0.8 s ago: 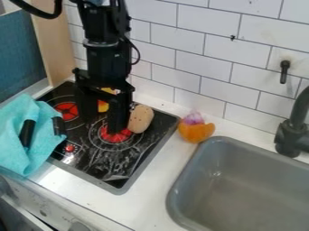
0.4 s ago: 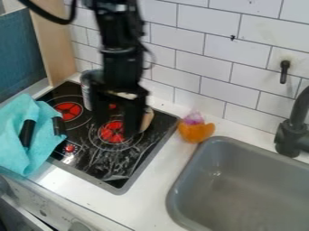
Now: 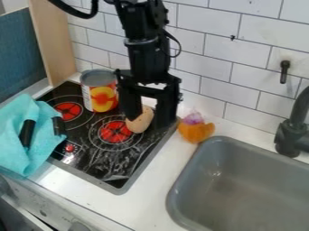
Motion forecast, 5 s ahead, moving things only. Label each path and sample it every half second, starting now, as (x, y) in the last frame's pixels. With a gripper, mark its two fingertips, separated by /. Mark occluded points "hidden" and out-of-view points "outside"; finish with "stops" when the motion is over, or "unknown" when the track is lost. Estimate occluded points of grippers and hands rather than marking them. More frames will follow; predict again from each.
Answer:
orange plush toy with purple tag: (196, 129) (197, 128) (198, 127) (201, 125) (199, 127) (183, 125) (164, 138) (140, 175) (132, 205) (138, 206) (141, 206)
black robot gripper: (134, 120)/(162, 127) (156, 126)/(186, 131) (178, 132)/(209, 135) (181, 135)/(207, 137) (182, 143)/(197, 145) (163, 139)/(177, 142) (141, 151)/(154, 155) (115, 187)/(126, 193) (106, 216)/(116, 222) (107, 212)/(128, 225) (108, 209)/(135, 227)

